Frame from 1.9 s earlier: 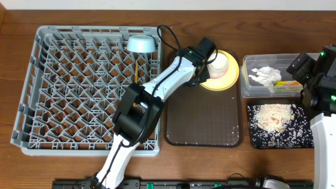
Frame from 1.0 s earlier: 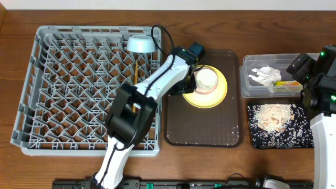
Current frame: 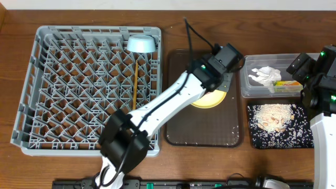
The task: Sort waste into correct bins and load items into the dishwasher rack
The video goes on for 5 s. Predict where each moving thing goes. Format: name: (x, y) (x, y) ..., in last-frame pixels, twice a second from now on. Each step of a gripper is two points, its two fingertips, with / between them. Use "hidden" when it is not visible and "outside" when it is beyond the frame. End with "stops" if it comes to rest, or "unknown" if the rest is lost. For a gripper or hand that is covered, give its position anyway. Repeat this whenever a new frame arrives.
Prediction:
white cup: hidden hidden hidden hidden hidden hidden (166, 42) (165, 55) (165, 60) (160, 60) (155, 60)
robot's left gripper: (226, 74)/(229, 75) (223, 74)/(227, 75) (221, 77)/(225, 79) (220, 79)/(224, 80) (219, 81)/(221, 82) (213, 69)/(214, 69) (166, 26)/(167, 26) (165, 41)/(166, 41) (164, 45)/(164, 45) (154, 45)/(154, 45) (148, 46)/(149, 45)

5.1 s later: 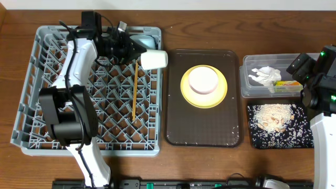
white cup: (154, 60) (118, 85) (118, 85) (118, 85) (118, 85) (117, 84) (124, 71) (144, 54) (161, 54) (163, 60) (159, 59)
robot's left gripper: (146, 46)/(147, 45) (142, 59)/(147, 54) (134, 50)/(142, 44) (107, 54)/(115, 50) (113, 71)/(120, 67) (117, 68)/(121, 65) (122, 60)/(123, 60) (143, 40)/(143, 40) (161, 47)/(161, 47) (158, 48)/(158, 48) (152, 49)/(153, 46)

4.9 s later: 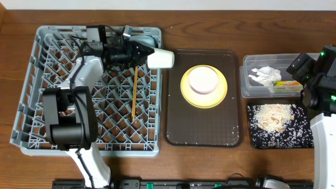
pale pink bowl: (203, 81) (203, 81) (203, 81) (203, 81) (203, 81) (203, 81) (203, 81) (199, 83) (194, 85) (195, 86) (197, 86)
white cup: (161, 59) (151, 60) (148, 62) (145, 64) (144, 68) stops
robot's left gripper: (154, 49)/(155, 47) (150, 51)/(153, 46) (143, 50)/(147, 45) (126, 55)/(135, 47) (125, 46)/(128, 45) (198, 62)/(201, 62) (220, 77)/(228, 81) (217, 80)/(225, 85) (205, 94)/(213, 99) (210, 83)/(219, 88) (212, 86)/(217, 89)

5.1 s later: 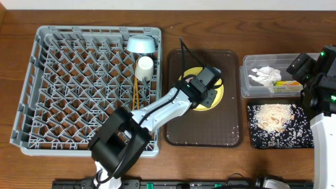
pale pink bowl: (197, 87) (196, 88) hidden hidden hidden (150, 80) (146, 83) (142, 89) stops
robot's left gripper: (212, 88)/(216, 91) (212, 91)/(215, 93) (215, 83)/(215, 83) (176, 50)/(177, 50) (154, 67)/(154, 66) (147, 69)/(147, 69) (142, 71)/(143, 70) (137, 75)/(142, 70) (118, 78)/(128, 71) (154, 76)/(155, 76) (199, 87)/(199, 88)

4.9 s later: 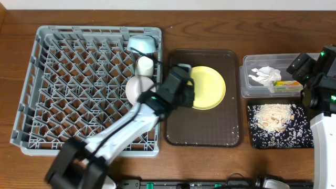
yellow plate: (202, 88) (197, 93) (197, 98) (196, 103) (196, 106) (196, 107) (196, 107) (196, 107) (197, 107) (198, 107) (207, 109)
robot's left gripper: (197, 86)/(198, 86) (190, 102)/(191, 102) (194, 109)/(195, 109) (212, 121)/(213, 122) (220, 126)/(222, 127) (198, 99)/(200, 100) (181, 97)/(184, 98) (177, 99)/(183, 99) (179, 101)/(185, 102) (179, 102)/(186, 103) (190, 104)/(195, 105)

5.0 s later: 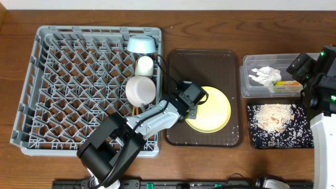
yellow plate: (207, 109) (211, 111) (158, 88) (105, 65) (98, 63) (113, 71) (118, 73) stops
robot's left gripper: (190, 104)/(195, 105) (195, 104)/(195, 104) (162, 55)/(163, 55) (77, 48)/(77, 48) (89, 52)/(89, 52) (115, 57)/(117, 58) (127, 58)/(137, 60) (103, 52)/(120, 49) (82, 64)/(103, 53) (83, 64)/(106, 53) (83, 64)/(106, 53)

